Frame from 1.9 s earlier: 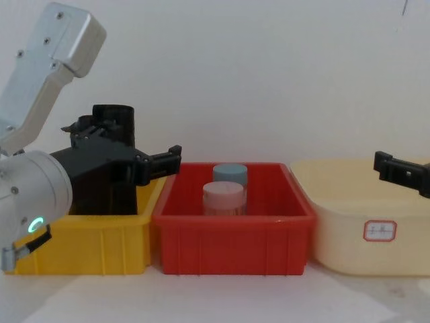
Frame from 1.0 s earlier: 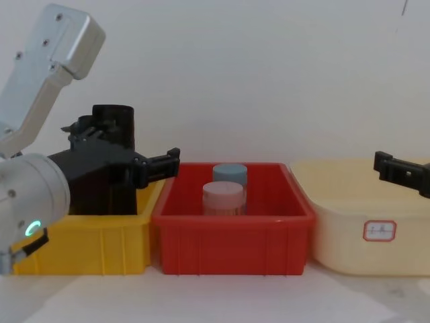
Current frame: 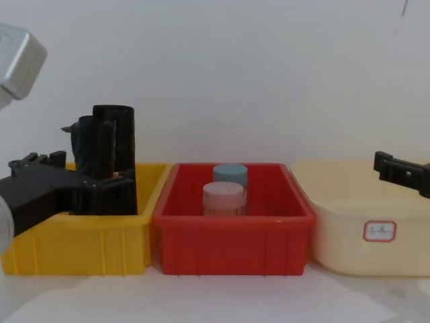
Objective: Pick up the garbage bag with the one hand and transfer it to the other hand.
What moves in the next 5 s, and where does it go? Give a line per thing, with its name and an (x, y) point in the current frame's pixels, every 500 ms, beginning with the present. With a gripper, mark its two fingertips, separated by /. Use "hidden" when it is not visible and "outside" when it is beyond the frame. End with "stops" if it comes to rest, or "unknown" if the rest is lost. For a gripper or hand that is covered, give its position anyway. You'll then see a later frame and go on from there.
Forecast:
black garbage bag roll: (93, 187) (93, 187) (93, 187) (93, 187) (90, 187) (88, 186) (99, 161) (142, 117) (206, 95) (256, 90) (276, 88)
robot's left gripper: (71, 155)/(132, 175) (59, 156)/(120, 174) (62, 157)/(120, 175) (69, 158)/(124, 175) (71, 161)/(121, 176) (81, 163)/(110, 172) (93, 143)/(116, 151) (133, 98)/(154, 106) (205, 73)/(226, 82) (257, 71)/(279, 79) (276, 68)/(298, 76)

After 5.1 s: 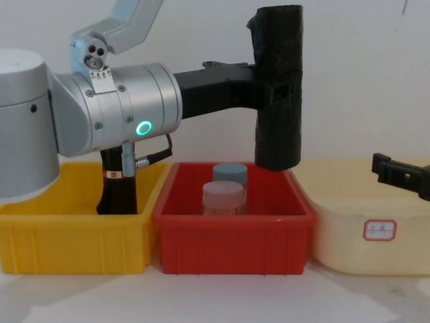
robot's right gripper: (375, 160)/outside (359, 160)/(417, 147) (351, 156)/(407, 142) (345, 160)/(402, 146) (330, 159)/(389, 145) (314, 151)/(372, 139) (307, 147)/(364, 135) (309, 144)/(366, 133) (307, 143)/(363, 131) (296, 142)/(353, 130) (285, 143)/(341, 130)

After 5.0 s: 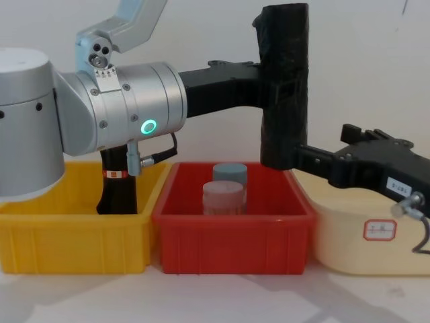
black garbage bag roll: (284, 86) (284, 86) (284, 86) (284, 86) (284, 86) (282, 85) (281, 85) (295, 81) (310, 78) (342, 80) (376, 89)
robot's left gripper: (284, 67)/(306, 74) (284, 67)/(306, 75) (284, 67)/(306, 75) (284, 67)/(306, 75) (284, 67)/(306, 75) (283, 67)/(306, 74) (284, 67)/(306, 74) (281, 66)/(313, 77) (270, 62)/(324, 81) stops
robot's right gripper: (285, 143)/(341, 130) (268, 133)/(324, 121) (260, 130)/(316, 119) (254, 131)/(309, 119) (238, 124)/(292, 113) (227, 120)/(274, 110) (238, 118)/(267, 113) (245, 112)/(274, 107) (266, 109)/(295, 106) (306, 110)/(335, 108) (343, 115)/(374, 114)

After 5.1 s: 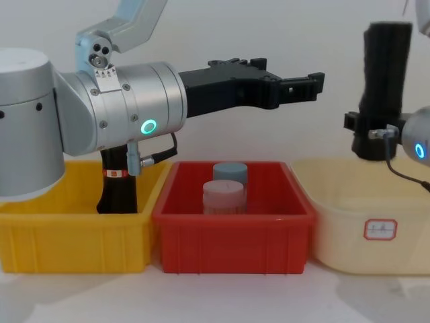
black garbage bag roll: (382, 91) (388, 177) (400, 188) (407, 200) (410, 205) stops
robot's left gripper: (269, 62)/(323, 81) (269, 62)/(323, 81) (243, 58)/(298, 78) (203, 59)/(259, 79) (180, 63)/(237, 83) (165, 64)/(223, 84) (158, 65)/(218, 85) stops
robot's right gripper: (352, 116)/(384, 116) (378, 123)/outside (395, 127)/outside (400, 128)/outside stops

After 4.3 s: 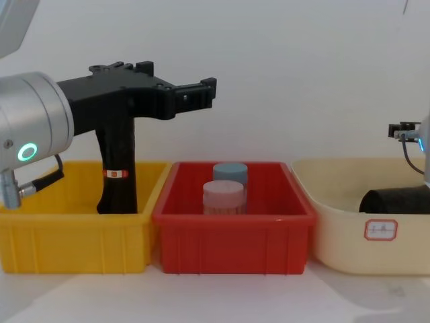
robot's left gripper: (155, 66)/(215, 85) (155, 66)/(215, 86) (149, 84)/(207, 104) (127, 125)/(183, 148) (124, 129)/(180, 152) stops
robot's right gripper: (402, 128)/outside (402, 128)/outside (406, 131)/outside (412, 137)/outside (407, 143)/outside (391, 152)/outside (375, 159)/outside (375, 159)/outside (342, 154)/(404, 142) (276, 159)/(337, 140) (237, 170)/(294, 146)

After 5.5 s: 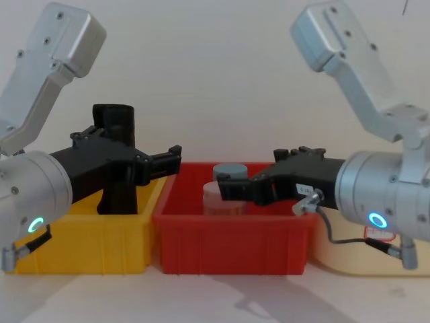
toothpick jar with pink lid: (224, 217) (224, 217) (224, 217) (224, 217) (224, 216) (230, 209) (259, 169) (311, 123) (342, 154) (373, 186) (399, 213)
robot's right gripper: (221, 181)/(275, 155) (212, 196)/(263, 172) (203, 197)/(253, 174) (196, 197)/(246, 176) (194, 199)/(240, 180) (204, 194)/(238, 181) (230, 144)/(265, 135) (294, 90)/(330, 84) (352, 121)/(390, 112) (364, 166)/(417, 153) (364, 128)/(421, 120)

